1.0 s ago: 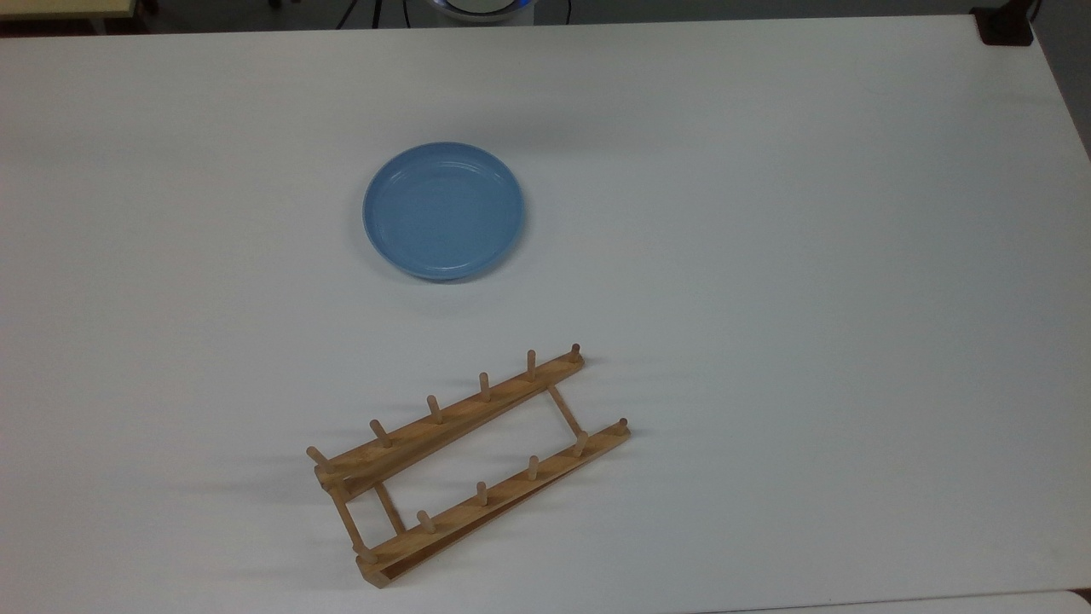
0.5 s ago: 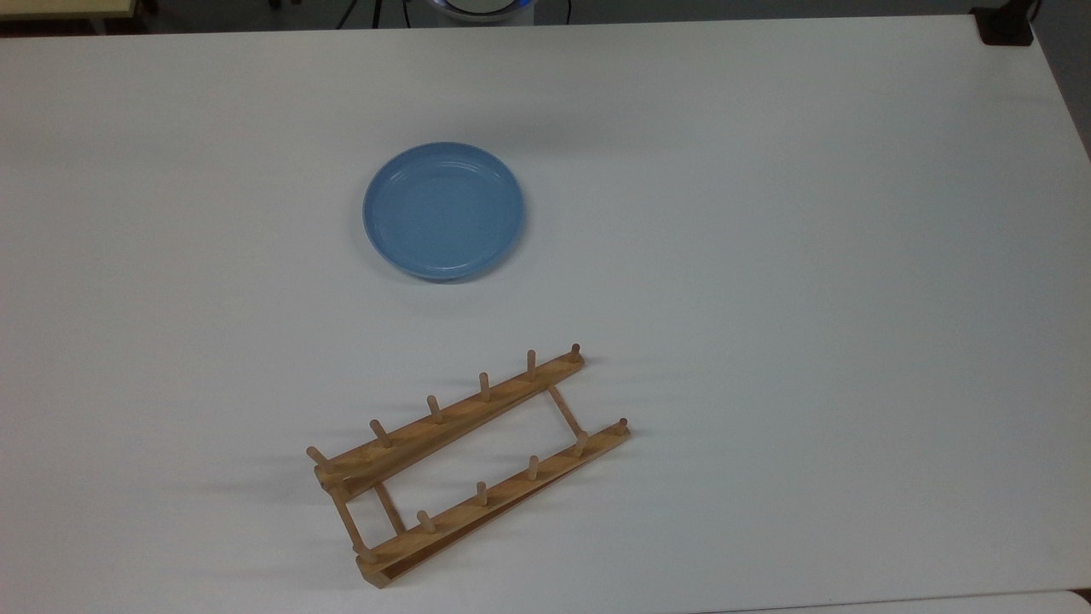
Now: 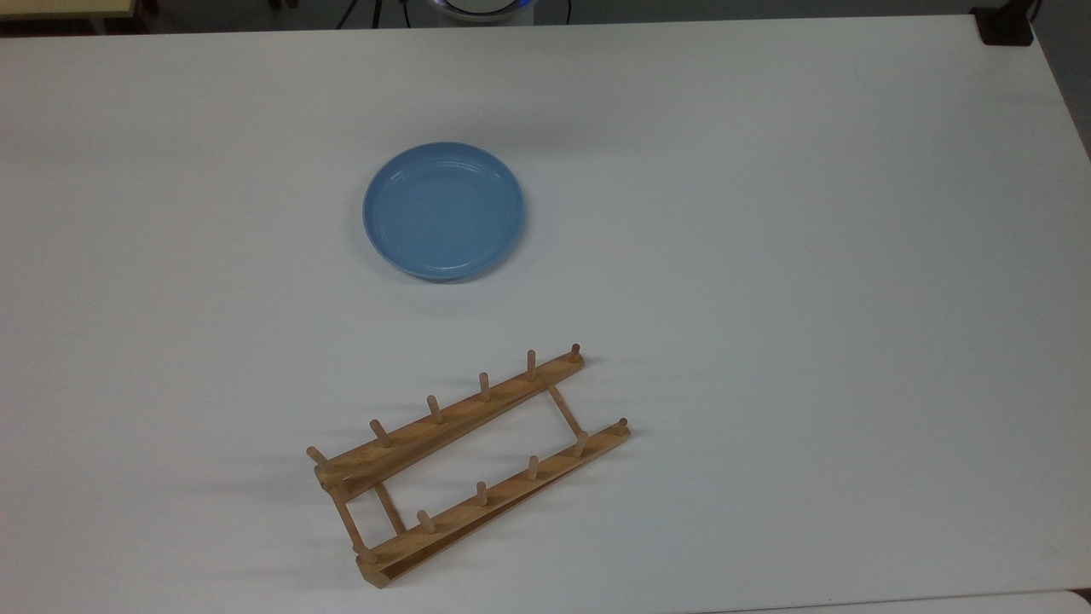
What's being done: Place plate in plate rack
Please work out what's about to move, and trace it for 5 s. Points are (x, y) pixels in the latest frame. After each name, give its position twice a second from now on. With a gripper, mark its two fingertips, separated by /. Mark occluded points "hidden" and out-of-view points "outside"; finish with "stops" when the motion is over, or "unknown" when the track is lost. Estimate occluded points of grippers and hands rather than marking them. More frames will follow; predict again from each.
blue plate: (443, 211) (443, 211) (443, 211) (443, 211) (456, 235) (439, 253) (378, 240) (364, 271) (411, 343) (473, 400) (479, 410)
gripper: (300, 4)/(400, 1) (274, 48)/(367, 36) (312, 183)/(386, 180) (351, 246)/(405, 249) (376, 252)/(384, 252) (361, 248)/(366, 249) (279, 194)/(284, 195) (246, 193)/(252, 196) (332, 250)/(337, 254) (398, 316)/(403, 319) (400, 327)/(405, 331)

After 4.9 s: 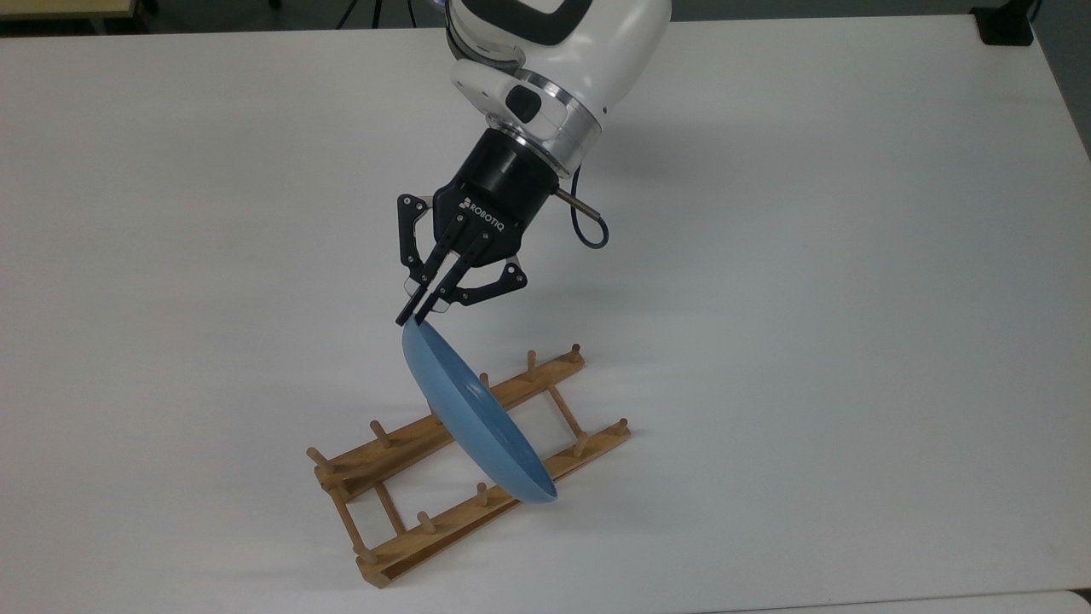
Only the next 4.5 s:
blue plate: (479, 409) (476, 417) (472, 421) (459, 423) (472, 438) (476, 452) (479, 460) stops
wooden plate rack: (467, 464) (480, 483) (481, 486) (470, 491) stops
gripper: (400, 327)/(405, 330) (400, 337)/(404, 341) (399, 338)/(403, 341) (395, 329)/(399, 333) (417, 349)/(421, 353) (417, 366)/(425, 373) (390, 328)/(446, 383) (413, 244)/(476, 309) (412, 63)/(493, 110) (343, 29)/(441, 46)

